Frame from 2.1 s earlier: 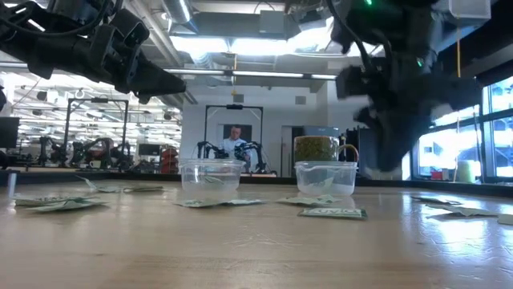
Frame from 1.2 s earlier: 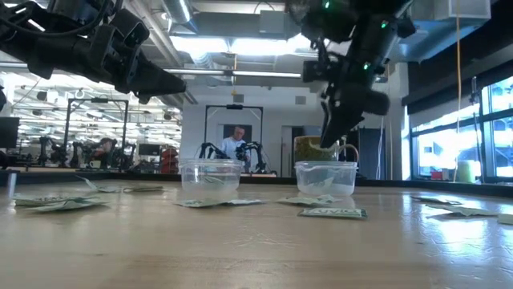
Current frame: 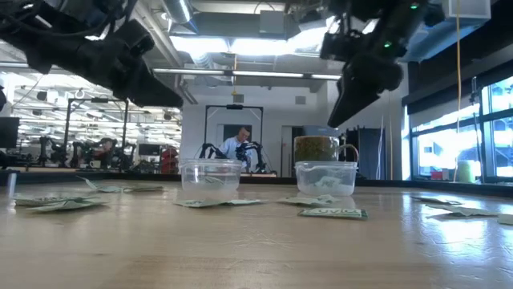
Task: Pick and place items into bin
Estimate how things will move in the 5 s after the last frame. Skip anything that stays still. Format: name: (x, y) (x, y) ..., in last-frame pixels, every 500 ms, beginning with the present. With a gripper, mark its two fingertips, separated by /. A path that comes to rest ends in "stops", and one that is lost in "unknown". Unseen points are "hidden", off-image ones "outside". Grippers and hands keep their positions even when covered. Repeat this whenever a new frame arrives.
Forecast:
pale green sweetener packet: (143, 189) (143, 189) (143, 189) (144, 189) (145, 188) (146, 186) (160, 166) (197, 119) (233, 71) stops
robot's left gripper: (183, 105)/(181, 102) (165, 107)/(161, 104) (149, 151)/(147, 151) (151, 175)/(150, 177) (147, 190)/(146, 193) (143, 193)/(143, 194) (161, 167)/(161, 167) (214, 106)/(214, 106) (241, 69)/(241, 68) stops
robot's right gripper: (332, 125)/(330, 125) (347, 130)/(345, 130) (350, 135)/(347, 134) (350, 135)/(348, 134) (350, 135)/(348, 134) (350, 136)/(348, 134) (349, 134)/(347, 134) (323, 109)/(321, 109) (292, 76)/(286, 65) (265, 73)/(262, 54) (240, 76)/(237, 57)

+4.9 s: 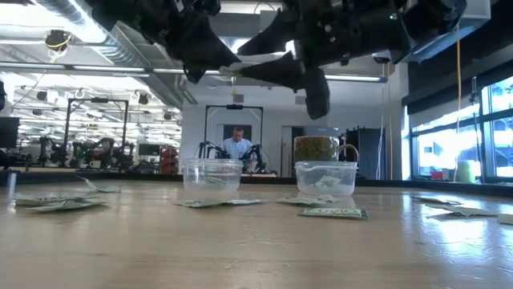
pale green sweetener packet: (236, 70) (241, 70) (267, 92) (293, 113) (318, 135) (324, 150) (328, 163) (330, 170) (332, 177) (333, 181) (333, 181)
robot's left gripper: (241, 67)/(241, 66) (242, 65)/(241, 65) (241, 68)/(240, 67) (205, 107)/(204, 106) (176, 127)/(175, 127) (168, 131)/(166, 132) (130, 145)/(126, 145) (94, 161)/(85, 163) (96, 165)/(84, 171) (98, 179)/(86, 188) (87, 187)/(86, 188)
robot's right gripper: (242, 72)/(239, 52) (244, 84)/(241, 73) (243, 79)/(242, 78) (271, 123)/(271, 122) (317, 139)/(317, 139) (331, 160)/(331, 160) stops

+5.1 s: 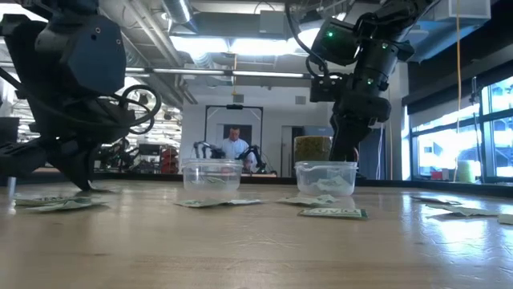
pale green sweetener packet: (98, 188) (165, 130) (232, 73) (254, 68) (267, 66) (267, 69) (267, 73) (275, 84) (305, 129) (317, 167) (325, 175)
robot's left gripper: (86, 188)/(86, 188) (130, 143)/(130, 143) (224, 87)/(224, 87) (246, 94)/(246, 94) (260, 78)/(260, 78) (261, 79)/(261, 79) (257, 86)/(257, 86) (237, 107)/(237, 107) (208, 116)/(208, 117) stops
robot's right gripper: (333, 161)/(332, 161) (323, 144)/(322, 144) (285, 83)/(281, 81) (284, 59)/(277, 57) (282, 48)/(275, 47) (279, 54)/(278, 54) (278, 61)/(278, 61) (279, 62)/(279, 62) (309, 118)/(309, 118) (317, 157)/(317, 157) (329, 167)/(328, 165)

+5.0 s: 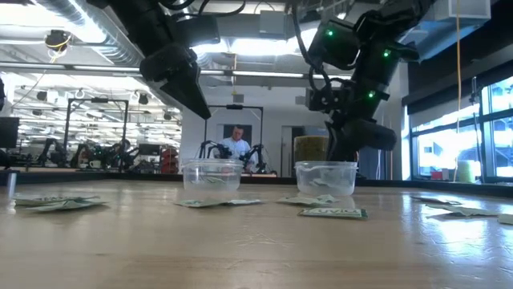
green sweetener packet: (436, 200) (436, 200) (436, 200) (436, 200) (437, 199) (424, 177) (351, 72) hidden hidden hidden hidden
robot's left gripper: (208, 117)/(208, 118) (208, 117)/(208, 118) (208, 117)/(208, 118) (208, 117)/(208, 118) (208, 117)/(208, 118) (208, 117)/(208, 118) (241, 91)/(240, 92) (280, 30)/(278, 27) outside outside outside
robot's right gripper: (329, 167)/(328, 165) (339, 145)/(337, 142) (413, 159)/(407, 156) (440, 191)/(431, 188) (447, 207)/(440, 204) (431, 186)/(428, 185) (344, 74)/(341, 75) outside outside outside outside

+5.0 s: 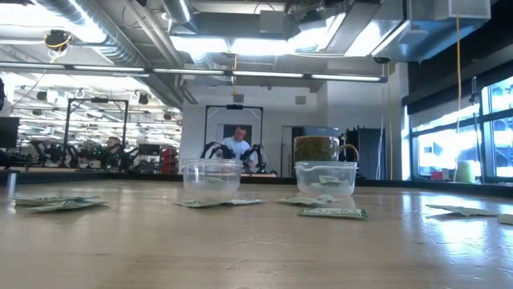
green sweetener packet: hidden hidden (289, 22) (258, 69) (226, 115) (213, 149) (210, 164) (209, 181) stops
robot's left gripper: outside outside (281, 24)/(281, 23) (250, 72)/(251, 72) (208, 129)/(208, 129) (207, 146)/(207, 146) (206, 153)/(207, 152) (207, 151)/(208, 150) (226, 130)/(227, 129) stops
robot's right gripper: outside outside (303, 2)/(297, 10) (329, 58)/(321, 63) (343, 77)/(335, 82) (343, 78)/(335, 83) (347, 82)/(338, 86) (365, 92)/(353, 96) (430, 103)/(402, 110) (460, 189)/(424, 184) (468, 221)/(433, 212)

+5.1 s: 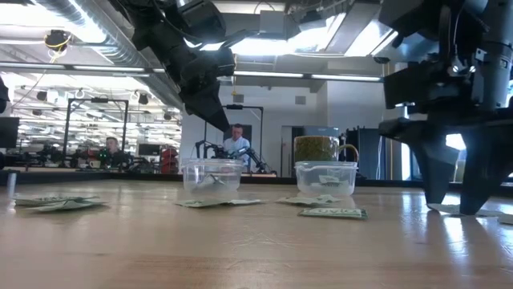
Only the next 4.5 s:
pale green sweetener packet: (464, 210) (463, 207) (409, 158) (352, 135) (331, 145) (331, 162) (330, 170) (330, 176) stops
robot's right gripper: (468, 221)/(435, 213) (457, 209)/(441, 206) (396, 143)/(388, 141) (330, 128)/(327, 125) (319, 138)/(318, 136) (321, 159)/(320, 157) (320, 161)/(320, 157) (375, 140)/(366, 143) (482, 133)/(456, 141) outside/(511, 168)

